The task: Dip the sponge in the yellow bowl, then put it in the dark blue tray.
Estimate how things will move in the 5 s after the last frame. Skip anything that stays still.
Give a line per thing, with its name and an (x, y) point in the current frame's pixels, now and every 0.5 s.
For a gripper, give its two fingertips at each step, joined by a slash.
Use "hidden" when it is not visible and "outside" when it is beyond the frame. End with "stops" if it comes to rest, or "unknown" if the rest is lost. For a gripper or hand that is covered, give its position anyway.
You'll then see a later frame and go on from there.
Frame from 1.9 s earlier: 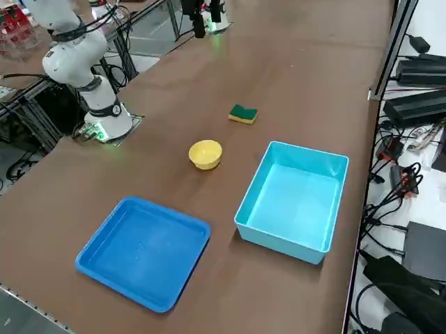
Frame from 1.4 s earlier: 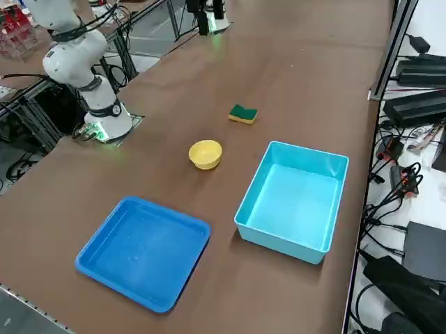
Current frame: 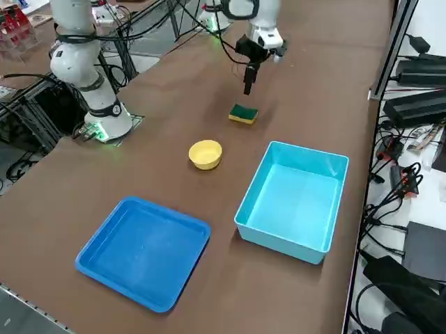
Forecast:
green and yellow sponge: (243, 114) (243, 114) (243, 114) (243, 114) (243, 114) (243, 114) (241, 114) (237, 113) (225, 122) (212, 132) (200, 141)
gripper: (247, 94)/(253, 82) (245, 111)/(251, 99) (242, 117)/(248, 105) (241, 120)/(247, 109) (240, 121)/(247, 109) (239, 123)/(245, 112) (238, 123)/(244, 113) (232, 120)/(239, 111) (210, 125)/(219, 114) (196, 142)/(206, 130) (193, 148)/(203, 136)

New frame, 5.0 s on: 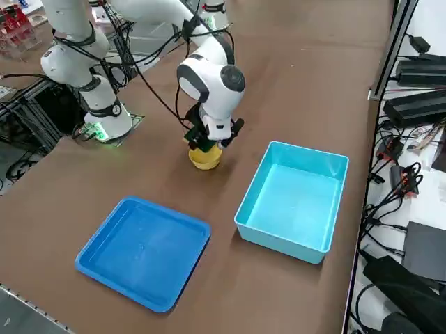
green and yellow sponge: (200, 141) (201, 145) (202, 148) (203, 151) (203, 153) (203, 154) (202, 151) (201, 145) (199, 139) (194, 141) (188, 145)
gripper: (193, 148)/(203, 136) (190, 153)/(200, 141) (194, 155)/(203, 143) (197, 158)/(206, 146) (196, 160)/(205, 148) (196, 161)/(205, 149) (197, 162)/(206, 149) (196, 154)/(205, 141) (194, 147)/(203, 134) (194, 147)/(203, 134) (191, 149)/(200, 137)

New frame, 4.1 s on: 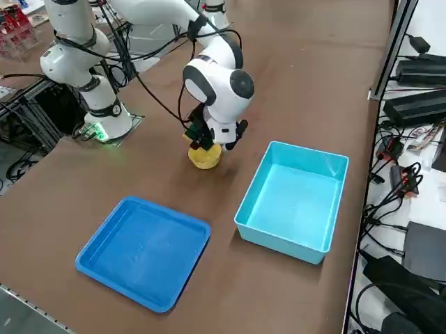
green and yellow sponge: (199, 138) (192, 142) (186, 146) (173, 167) (152, 203) (131, 240) hidden hidden hidden (142, 251) (142, 251)
gripper: (194, 147)/(203, 134) (194, 147)/(203, 134) (187, 151)/(197, 139) (159, 173)/(170, 159) (132, 209)/(144, 192) (125, 250)/(138, 230) (131, 266)/(144, 244) (134, 266)/(150, 239) (131, 257)/(147, 229) (162, 195)/(175, 166) (203, 116)/(216, 91)

